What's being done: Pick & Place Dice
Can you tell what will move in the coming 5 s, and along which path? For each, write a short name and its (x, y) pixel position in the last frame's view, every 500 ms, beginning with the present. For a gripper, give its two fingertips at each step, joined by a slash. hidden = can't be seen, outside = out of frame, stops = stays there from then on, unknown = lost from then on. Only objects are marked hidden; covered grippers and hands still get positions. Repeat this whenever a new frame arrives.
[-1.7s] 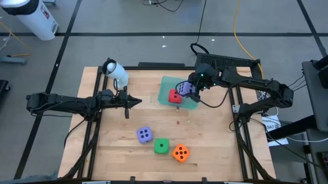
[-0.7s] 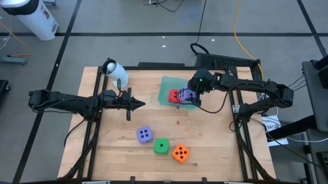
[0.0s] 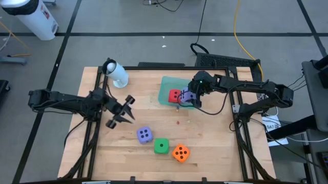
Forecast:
robot's left gripper: (135, 119)/(132, 123) (141, 94)/(139, 101) (141, 95)/(138, 102) (141, 95)/(139, 102) (145, 90)/(144, 95) (156, 95)/(156, 96) (179, 93)/(180, 94) (187, 94)/(187, 94) (187, 94)/(187, 94) (181, 92)/(181, 92) (151, 99)/(151, 100)
robot's right gripper: (186, 101)/(186, 88) (186, 101)/(187, 89) (185, 101)/(186, 89) (185, 101)/(186, 89) (185, 101)/(186, 89) (185, 101)/(185, 89) (184, 100)/(186, 88) (184, 99)/(185, 87) (185, 98)/(187, 87) (188, 97)/(190, 85) (190, 109)/(190, 96)

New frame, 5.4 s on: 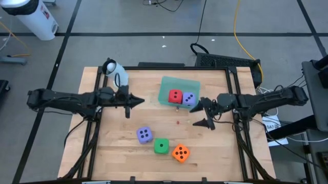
orange die: (181, 153) (181, 153) (181, 153) (180, 153) (179, 152) (179, 151) (182, 146) (185, 140) (189, 131) (192, 128) (191, 118)
robot's left gripper: (144, 100)/(144, 100) (143, 103)/(143, 103) (143, 106)/(143, 106) stops
robot's right gripper: (193, 124)/(190, 113) (189, 140)/(193, 130) (184, 152)/(189, 142) (182, 156)/(186, 146) (182, 149)/(184, 143) (182, 149)/(184, 145) (184, 144)/(185, 141) (188, 138)/(189, 135) (193, 128)/(194, 126) (194, 127)/(195, 125) (192, 116)/(193, 115)

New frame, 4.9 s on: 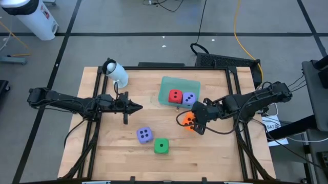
orange die: (191, 122) (188, 103) (184, 91) (176, 92) (172, 92) (174, 87) (175, 82) (173, 83) stops
robot's right gripper: (193, 119)/(194, 117) (191, 101)/(192, 100) (187, 88)/(187, 88) (177, 91)/(177, 91) (175, 95)/(175, 95) (180, 86)/(180, 86) (174, 79)/(174, 79) (172, 82)/(172, 82) (171, 85)/(171, 85) (171, 90)/(171, 84) (171, 95)/(172, 87)

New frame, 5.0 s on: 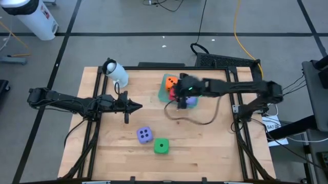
robot's left gripper: (142, 105)/(143, 106) (142, 105)/(143, 106) (140, 107)/(140, 107) (139, 110)/(139, 110) (137, 120)/(137, 121) (138, 117)/(138, 118) (139, 112)/(139, 113) (143, 124)/(143, 127) (145, 128)/(146, 140) (145, 132)/(147, 143) (141, 130)/(143, 140)
robot's right gripper: (171, 95)/(172, 87) (190, 101)/(189, 99) (199, 108)/(199, 107) (199, 109)/(199, 109) (201, 113)/(201, 113) (201, 111)/(200, 110) (202, 117)/(202, 117) stops

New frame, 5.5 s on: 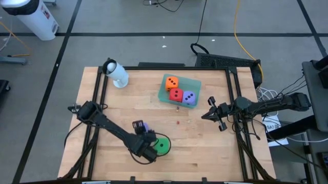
purple die: (142, 130) (141, 131) (138, 129) (128, 123) (129, 122) (129, 122) (127, 121) (131, 120) (135, 118) (140, 117) (148, 96)
robot's left gripper: (141, 130)/(142, 136) (140, 129)/(141, 133) (137, 125)/(136, 128) (132, 122)/(132, 123) (130, 126)/(131, 136) (126, 120)/(128, 131) (125, 118)/(127, 127) (126, 121)/(127, 124) (126, 119)/(126, 121) (135, 112)/(135, 113) (142, 90)/(142, 90)

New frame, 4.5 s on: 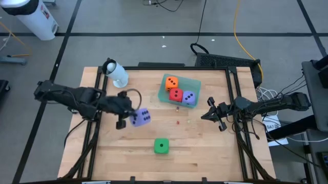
purple die: (140, 117) (148, 96) (140, 80) (135, 73) stops
robot's left gripper: (135, 112)/(135, 113) (142, 90)/(142, 90) (157, 81)/(157, 81) (146, 84)/(146, 85) (134, 88)/(134, 88) (130, 94)/(130, 94) (131, 97)/(131, 97) (131, 99)/(131, 99) (131, 96)/(131, 96) (131, 96)/(131, 96) (131, 98)/(131, 99)
robot's right gripper: (201, 118)/(201, 117) (201, 118)/(201, 117) (201, 118)/(201, 117) (201, 117)/(201, 117) (199, 111)/(199, 111) (200, 109)/(200, 109) (198, 110)/(198, 110) (196, 109)/(196, 109) (186, 112)/(186, 112) (172, 133)/(172, 131) (161, 154)/(161, 144)

